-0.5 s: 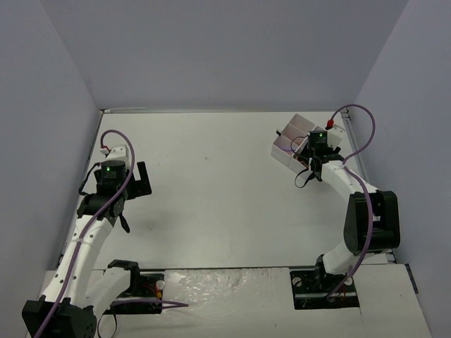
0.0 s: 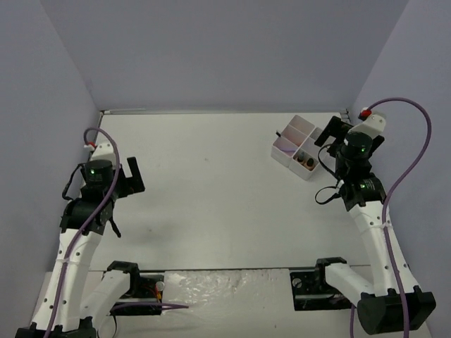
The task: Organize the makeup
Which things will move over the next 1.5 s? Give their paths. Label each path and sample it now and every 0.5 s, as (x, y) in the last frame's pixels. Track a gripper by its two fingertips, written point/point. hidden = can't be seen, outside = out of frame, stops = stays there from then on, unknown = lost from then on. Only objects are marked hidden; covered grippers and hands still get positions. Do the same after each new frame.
robot's left gripper: (110, 183)/(140, 177) (90, 175)/(124, 168) (95, 188)/(127, 181) (95, 192)/(127, 184)
robot's right gripper: (326, 130)/(355, 142) (344, 159)/(378, 170) (338, 175)/(372, 182) (334, 179)/(368, 183)

